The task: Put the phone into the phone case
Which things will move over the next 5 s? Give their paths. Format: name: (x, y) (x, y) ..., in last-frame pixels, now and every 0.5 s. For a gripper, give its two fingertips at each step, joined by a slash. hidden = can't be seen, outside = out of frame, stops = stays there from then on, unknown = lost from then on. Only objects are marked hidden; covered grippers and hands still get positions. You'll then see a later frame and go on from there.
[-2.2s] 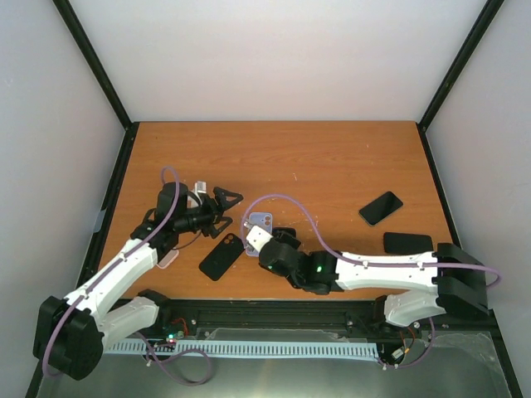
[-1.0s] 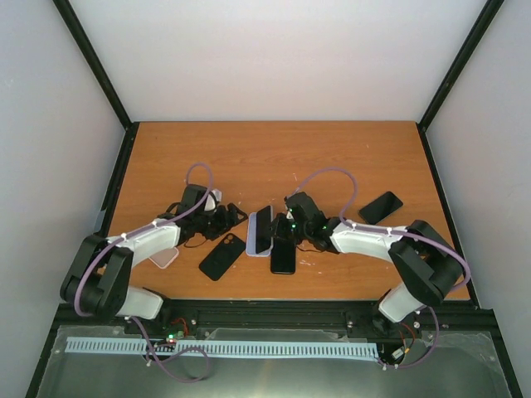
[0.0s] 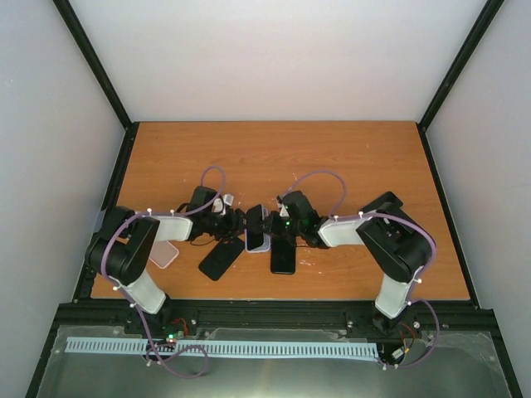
robot's right gripper: (258, 226)/(259, 227) (259, 227)/(263, 229) (263, 219)/(274, 222) (257, 221)/(269, 225) (255, 220)/(264, 227) (249, 213)/(255, 222) (257, 220)/(263, 224) (265, 224)/(268, 225) (263, 226)/(263, 226) (258, 226)/(267, 229) (255, 225)/(263, 229)

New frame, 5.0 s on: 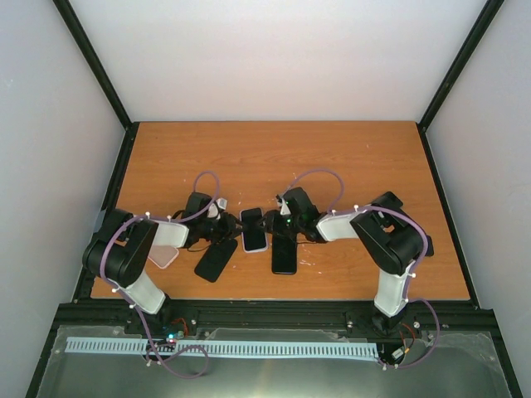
lavender phone case: (254, 230) (250, 227) (250, 227) (250, 228) (253, 223) (252, 217) (253, 219) (253, 224) stops
lavender-backed phone: (254, 229) (247, 226) (248, 227) (249, 227) (252, 223) (252, 217) (253, 219) (253, 224) stops
robot's left gripper: (242, 232)/(248, 228) (240, 232)/(246, 228) (240, 233)/(246, 228) (240, 233)/(246, 228) (237, 227)/(248, 218) (244, 219)/(247, 216) (247, 220)/(247, 220) (247, 226)/(248, 226) (247, 224)/(248, 225) (248, 227)/(248, 227) (249, 223)/(250, 223)
robot's right gripper: (255, 225)/(263, 229) (249, 216)/(255, 222) (251, 225)/(254, 227) (251, 228)/(254, 230) (258, 223)/(259, 223) (257, 218)/(258, 219) (259, 217)/(263, 218) (262, 209)/(265, 210) (265, 208)/(266, 208) (265, 205)/(266, 205) (269, 205)/(272, 205)

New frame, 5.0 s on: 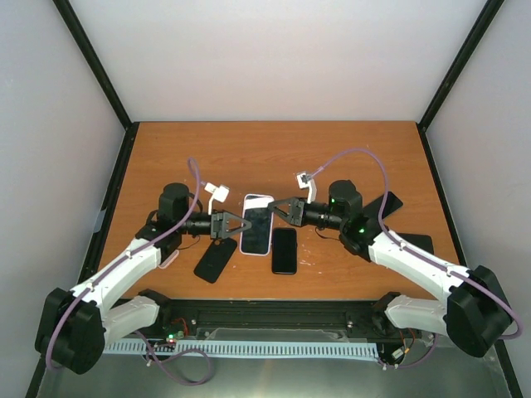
lavender phone case: (256, 225) (251, 206) (251, 203) (252, 202) (259, 197) (280, 189) (286, 193) stops
lavender-backed phone: (256, 225) (251, 206) (251, 203) (252, 202) (259, 197) (280, 189) (286, 193) stops
black phone case: (216, 259) (216, 259) (216, 259) (216, 259) (216, 259) (216, 259) (216, 259) (216, 259) (224, 265) (232, 267) (240, 269)
robot's left gripper: (249, 223)/(250, 223) (245, 206)/(246, 206) (245, 203)/(246, 203) (241, 205)/(246, 204) (226, 213)/(243, 206) (208, 236)/(231, 224) (199, 246)/(223, 230) (201, 250)/(222, 231) (218, 254)/(239, 235) (206, 255)/(234, 242) (207, 266)/(234, 254)
robot's right gripper: (269, 205)/(271, 205) (263, 220)/(270, 221) (263, 226)/(264, 227) (263, 224)/(264, 225) (268, 213)/(269, 214) (288, 205)/(289, 206) (289, 205)/(294, 210) (306, 194)/(324, 209) (367, 199)/(384, 219) (370, 203)/(387, 222) (370, 204)/(387, 223)

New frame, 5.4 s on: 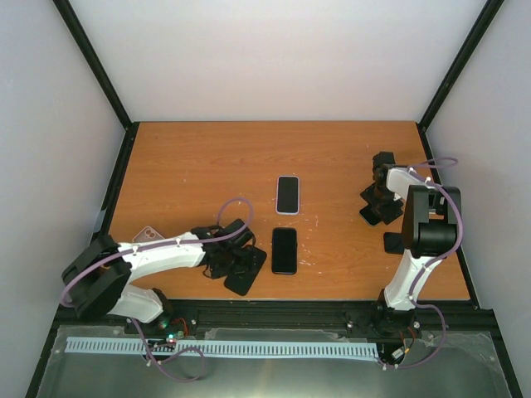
black phone case: (246, 270) (246, 261) (247, 252) (248, 243) (252, 234) (254, 228) (253, 226) (244, 230) (241, 234) stops
robot's left gripper: (229, 272)/(258, 268) (234, 268)/(264, 273) (239, 265)/(263, 270) (240, 241)/(258, 234) (250, 232)/(260, 223) (249, 232)/(258, 223) (230, 223)/(249, 210) (205, 237)/(223, 219) (209, 236)/(226, 221) stops
robot's right gripper: (371, 203)/(387, 222) (370, 204)/(387, 222) (366, 203)/(383, 221) (343, 202)/(359, 216) (275, 230)/(283, 231) (247, 242)/(249, 242) (250, 241)/(251, 241) (236, 241)/(246, 241) (289, 204)/(311, 211) (354, 196)/(376, 215) (365, 201)/(385, 220)

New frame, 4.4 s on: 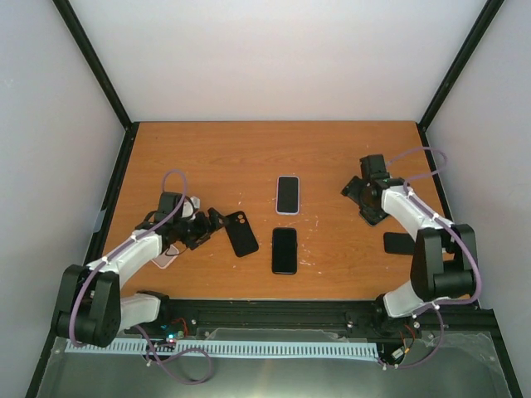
black phone case: (241, 234) (241, 234) (241, 234) (241, 234) (242, 235) (251, 235) (251, 235) (251, 235) (252, 235) (255, 233) (256, 232)
dark teal-edged phone: (381, 208) (381, 208) (381, 208) (382, 208) (374, 211) (342, 209) (294, 215) (260, 223) (248, 229) (251, 231) (253, 231)
robot's left gripper: (209, 236)/(228, 221) (209, 235)/(228, 221) (210, 237)/(229, 222) (213, 233)/(231, 220) (226, 224)/(242, 213) (231, 223)/(247, 212) (219, 224)/(233, 212) (213, 225)/(228, 212) (210, 232)/(226, 218) (210, 233)/(226, 219) (212, 236)/(227, 223)
robot's right gripper: (349, 193)/(372, 212) (364, 202)/(384, 221) (369, 203)/(387, 220) (371, 204)/(387, 218) (363, 206)/(380, 220) (332, 208)/(351, 217) (282, 211)/(301, 212) (249, 228)/(266, 225) (239, 236)/(256, 232) (243, 237)/(260, 232) (244, 235)/(265, 230)

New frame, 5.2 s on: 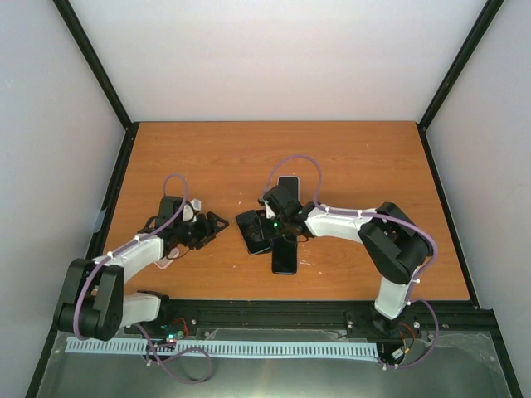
black phone case: (256, 232) (253, 232) (251, 231) (249, 230) (249, 230) (247, 231) (244, 235) stops
dark teal-edged phone: (253, 231) (249, 231) (247, 230) (247, 229) (249, 229) (247, 230) (244, 235) stops
robot's left gripper: (215, 235)/(227, 223) (221, 232)/(231, 222) (232, 226)/(237, 222) (238, 220)/(240, 218) (242, 219)/(244, 219) (238, 222)/(243, 220) (231, 227)/(242, 221) (228, 225)/(240, 219) (226, 229)/(233, 225) (231, 231)/(232, 230) (230, 232)/(234, 229)
robot's right gripper: (249, 233)/(266, 230) (259, 229)/(267, 229) (258, 232)/(262, 231) (257, 230)/(261, 230) (254, 229)/(261, 229) (251, 229)/(258, 228) (249, 230)/(258, 230) (249, 230)/(257, 232) (244, 233)/(252, 234) (243, 229)/(251, 233) (243, 226)/(250, 232)

